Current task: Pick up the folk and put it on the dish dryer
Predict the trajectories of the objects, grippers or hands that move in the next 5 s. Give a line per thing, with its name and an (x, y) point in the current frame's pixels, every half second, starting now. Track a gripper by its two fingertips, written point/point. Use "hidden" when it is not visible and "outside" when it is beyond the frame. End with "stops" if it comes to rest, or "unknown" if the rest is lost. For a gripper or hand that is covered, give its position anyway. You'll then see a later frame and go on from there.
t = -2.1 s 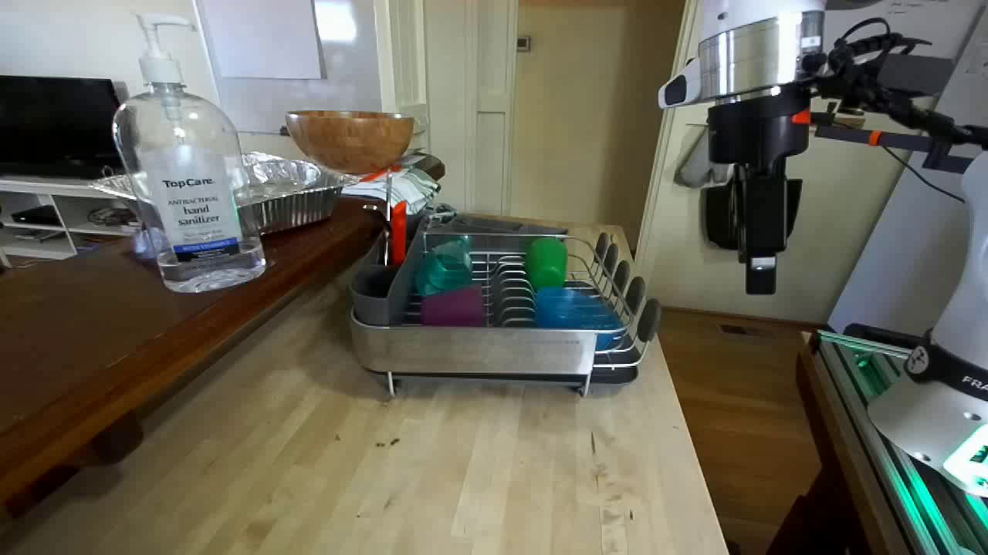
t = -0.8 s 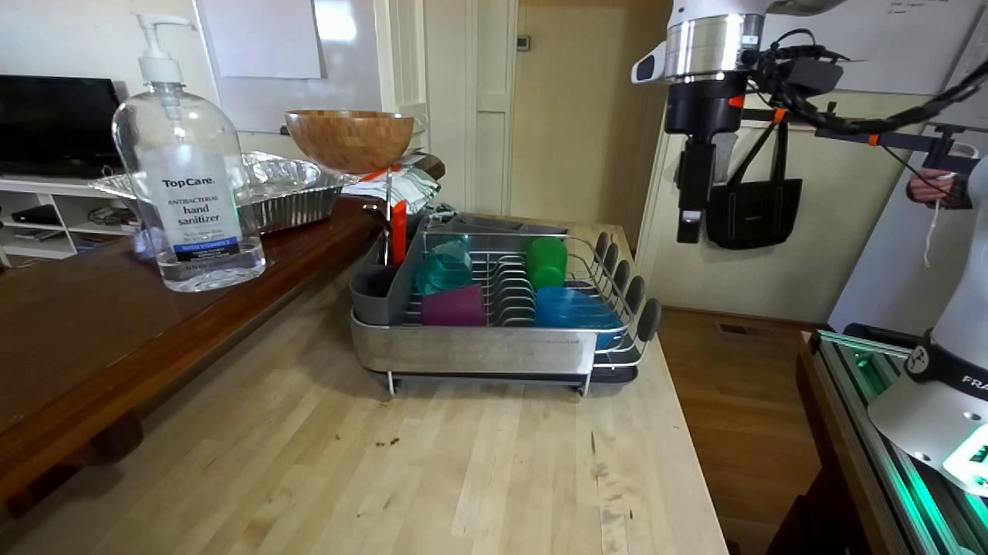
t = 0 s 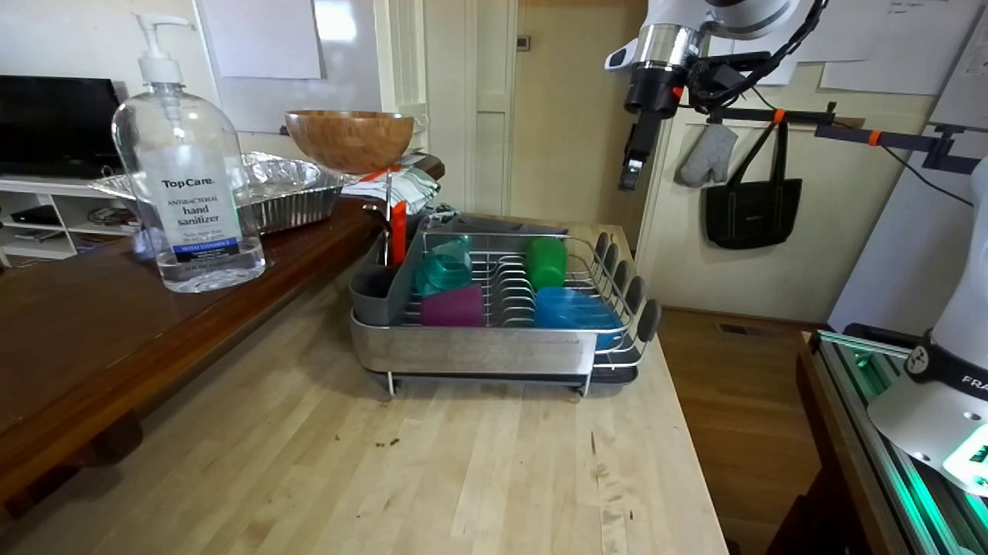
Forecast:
gripper: (623, 192)/(628, 191) (623, 192)/(628, 192) (610, 185)/(613, 185) (567, 184)/(571, 180) (535, 197)/(535, 198) (531, 211)/(527, 212) (527, 241)/(522, 242) (515, 237)/(510, 237) (501, 239)/(495, 239) (498, 256)/(491, 256) (495, 262)/(489, 262)

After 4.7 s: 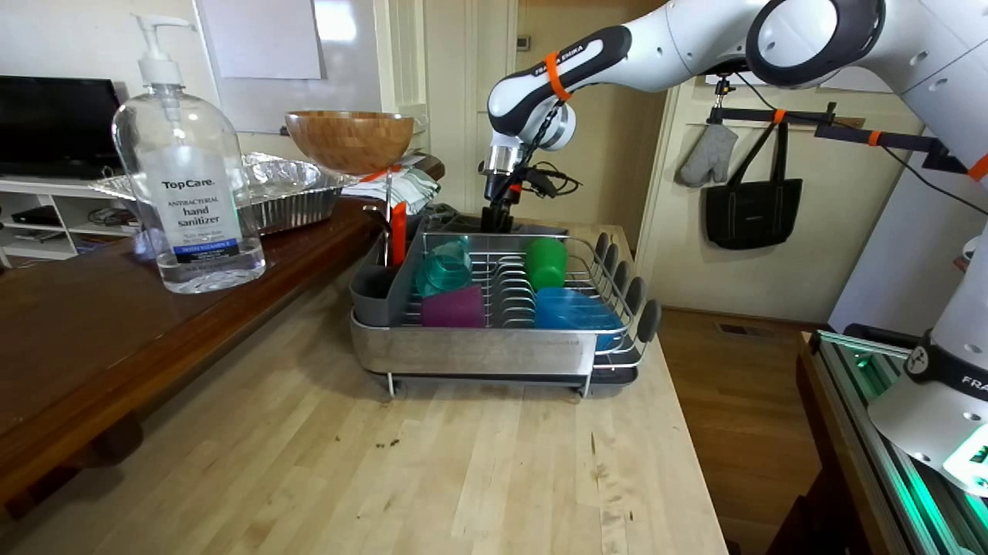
gripper: (497, 260)/(489, 260) (495, 260)/(491, 260) (501, 261)/(494, 259) (499, 262)/(497, 262) (506, 249)/(504, 248) (537, 217)/(535, 215) (535, 229)/(533, 226) (532, 241)/(515, 235) (534, 249)/(510, 243) (528, 256)/(504, 251) (520, 260)/(508, 258)

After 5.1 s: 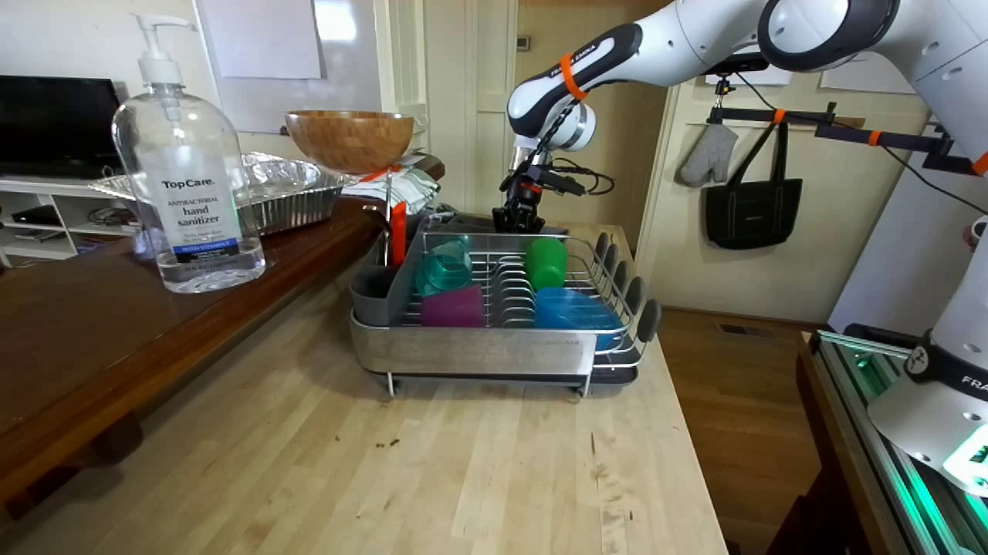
gripper: (518, 259)/(508, 258) (517, 257)/(509, 257) (521, 254)/(516, 254) (524, 252)/(520, 253) (521, 232)/(516, 233) (520, 205)/(516, 206) (526, 221)/(515, 222) (533, 234)/(511, 236) (536, 235)/(513, 237) (534, 234)/(507, 235) (533, 235)/(504, 235)

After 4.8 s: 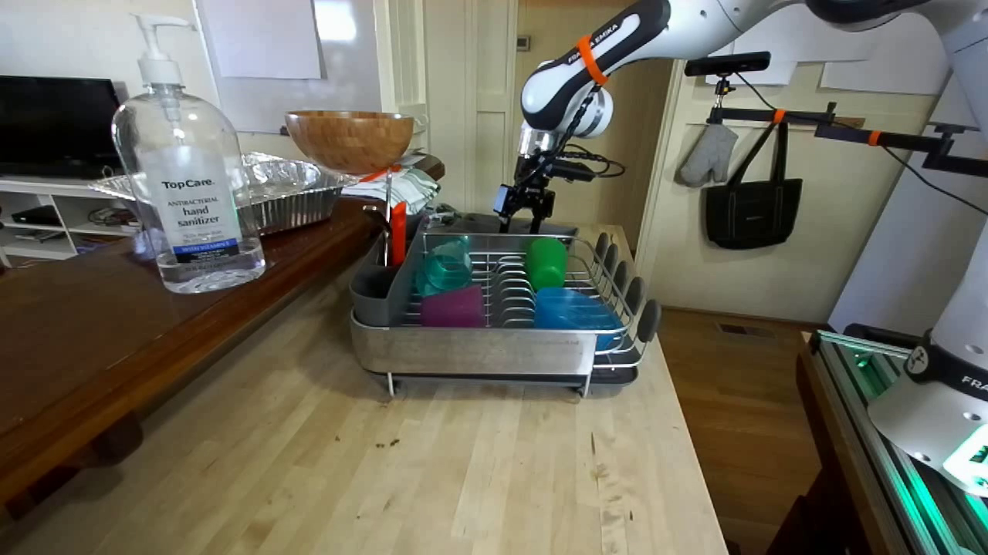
silver metal fork: hidden hidden hidden hidden hidden hidden (493, 176) (490, 132) (488, 123) (477, 118) (456, 117)
gripper: (533, 235)/(505, 235) (529, 240)/(503, 240) (517, 250)/(499, 249) (510, 251)/(500, 251) (509, 250)/(505, 250) (513, 220)/(510, 219) (486, 180)/(483, 179) (477, 126)/(475, 124) (481, 124)/(478, 123) (479, 123)/(476, 122) (447, 105)/(444, 104)

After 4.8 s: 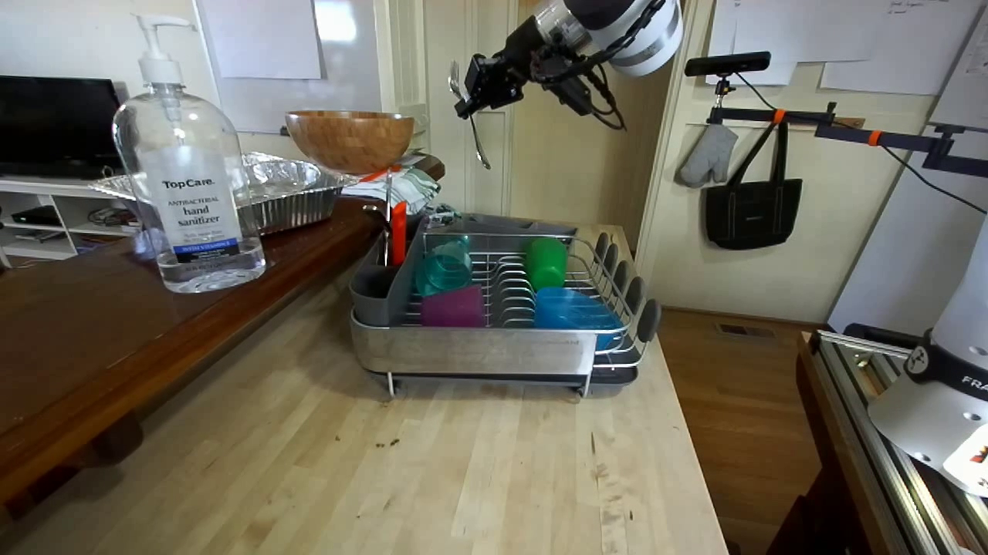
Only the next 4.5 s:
silver metal fork: (468, 114) (437, 120) (407, 127) (377, 135) (368, 158) (375, 171) (392, 186) (408, 200) (413, 208) (417, 214)
gripper: (460, 115)/(457, 113) (433, 105)/(430, 104) (401, 116)/(398, 116) (370, 135)/(366, 134) (358, 155)/(355, 155) (370, 170)/(366, 169) (389, 182)/(386, 181) (402, 200)/(395, 199) (454, 179)/(429, 170) (524, 165)/(495, 155)

